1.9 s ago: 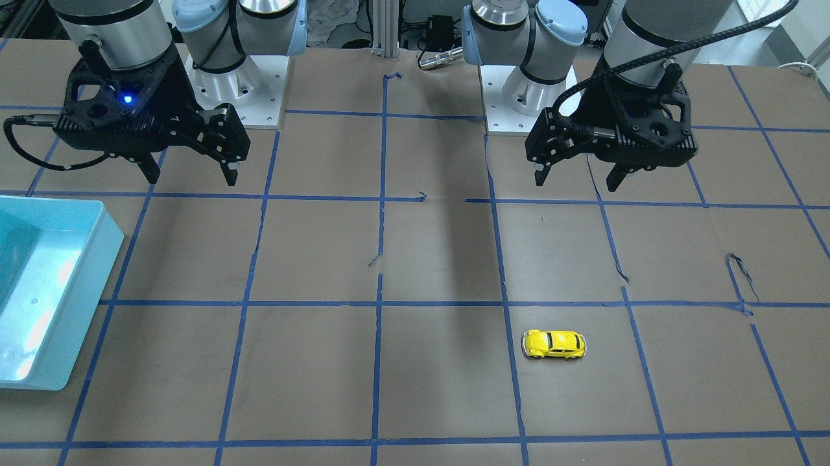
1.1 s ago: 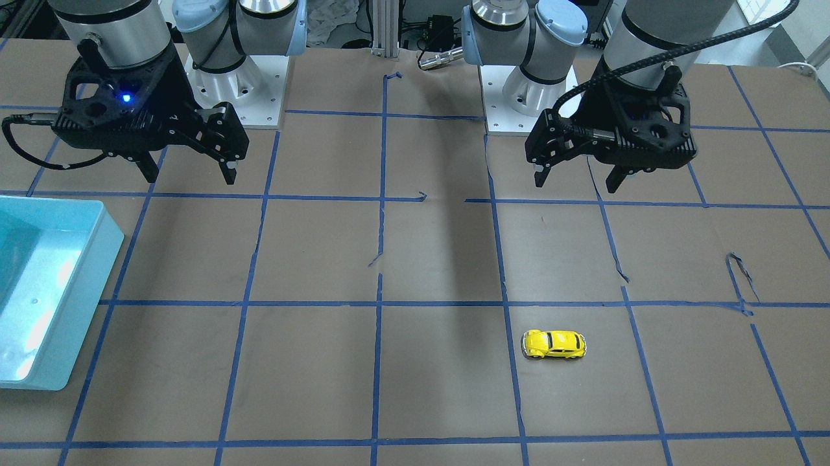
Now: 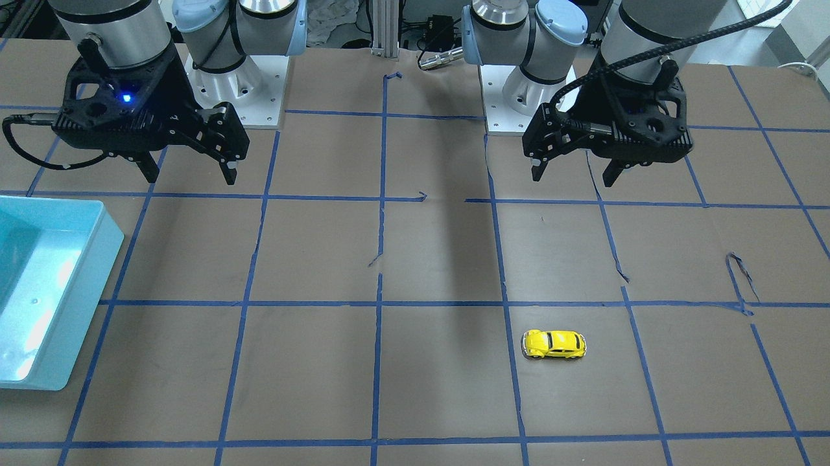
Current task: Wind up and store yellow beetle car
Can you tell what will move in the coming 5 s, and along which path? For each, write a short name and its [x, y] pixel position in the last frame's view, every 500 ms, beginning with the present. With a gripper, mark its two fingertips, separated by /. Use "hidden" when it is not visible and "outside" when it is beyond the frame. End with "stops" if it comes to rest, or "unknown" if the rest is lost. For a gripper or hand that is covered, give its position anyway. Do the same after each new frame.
robot's left gripper: [602, 182]/[537, 178] [599, 179]/[535, 175] [599, 182]/[535, 177] [593, 206]/[534, 195] [588, 266]/[538, 241] [591, 321]/[553, 287] [575, 345]/[551, 305] [570, 355]/[554, 314] [570, 363]/[560, 322] [571, 359]/[564, 322] [560, 355]/[552, 320]

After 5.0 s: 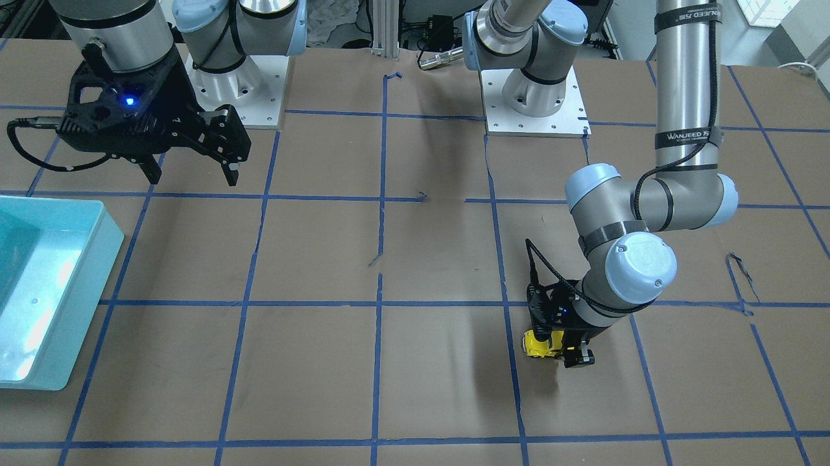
yellow beetle car: [554, 344] [555, 341] [566, 339] [582, 337] [603, 336] [586, 334] [561, 333] [493, 332] [337, 329] [181, 325] [144, 325]
robot's left gripper: [560, 355]/[552, 320] [559, 348]/[554, 326] [563, 348]/[560, 327] [586, 348]/[581, 326] [607, 346]/[603, 325] [620, 345]/[616, 324] [624, 350]/[617, 319] [626, 353]/[618, 317] [619, 351]/[610, 317] [595, 329]/[581, 292] [547, 297]/[517, 263]

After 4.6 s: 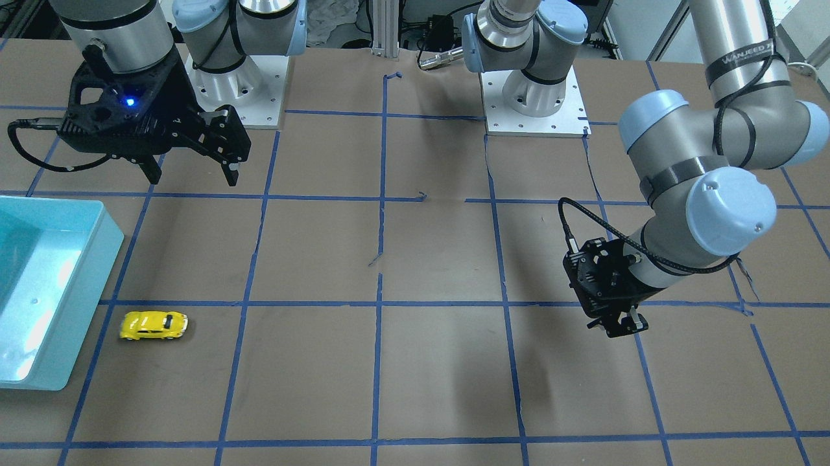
yellow beetle car: [154, 325] [142, 325] [129, 326] [123, 326] [123, 326] [123, 326] [123, 326] [123, 326] [123, 326] [104, 321] [76, 312]
robot's left gripper: [591, 323]/[574, 286] [542, 293]/[511, 260] [552, 253]/[500, 235] [583, 200]/[518, 198] [587, 181]/[523, 182] [594, 180]/[529, 181] stops
robot's right gripper: [231, 179]/[160, 178] [228, 189]/[158, 187] [224, 214]/[156, 228] [211, 242]/[147, 260] [210, 273]/[157, 306] [172, 282]/[127, 320] [135, 289]/[109, 335] [134, 297]/[115, 343] [135, 304]/[121, 344] [135, 314]/[127, 336] [132, 303]/[123, 327]

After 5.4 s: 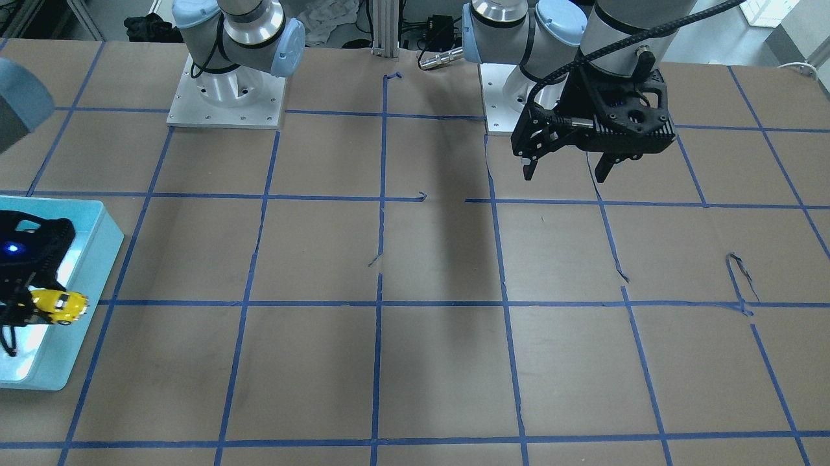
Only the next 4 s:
yellow beetle car: [52, 306] [43, 304] [33, 303] [26, 302] stops
robot's right gripper: [59, 294]/[47, 319] [11, 275]/[1, 299] [28, 277]/[21, 299] [13, 258]/outside [15, 232]/outside [98, 179]/[41, 228] [229, 166]/[165, 196] [262, 174]/[196, 188] [242, 188]/[172, 195]

